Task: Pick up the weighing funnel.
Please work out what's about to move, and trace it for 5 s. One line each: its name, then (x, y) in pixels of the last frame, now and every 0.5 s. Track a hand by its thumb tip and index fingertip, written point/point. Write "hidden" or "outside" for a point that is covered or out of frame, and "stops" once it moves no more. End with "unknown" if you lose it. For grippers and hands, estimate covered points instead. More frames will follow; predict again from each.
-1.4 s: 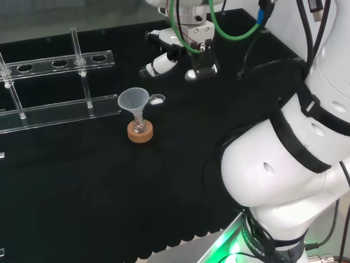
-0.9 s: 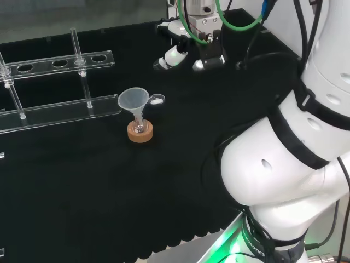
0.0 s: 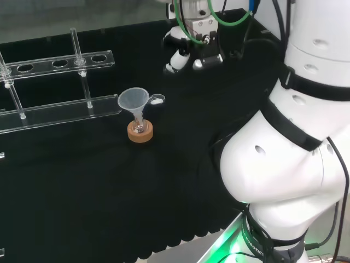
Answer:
black and white robot hand: (167, 71)/(196, 67) (159, 88)/(187, 80) (154, 102)/(179, 91) (155, 104)/(177, 95) (156, 105)/(174, 99) (155, 106)/(171, 100) (154, 107)/(170, 101) (155, 108)/(169, 101) (155, 108)/(169, 102) (154, 107)/(165, 101) (153, 108)/(162, 102)

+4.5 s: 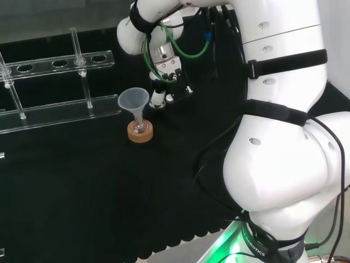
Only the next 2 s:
black and white robot hand: (154, 107)/(165, 101) (153, 108)/(162, 102) (153, 109)/(162, 102) (155, 107)/(163, 100) (158, 101)/(165, 95)

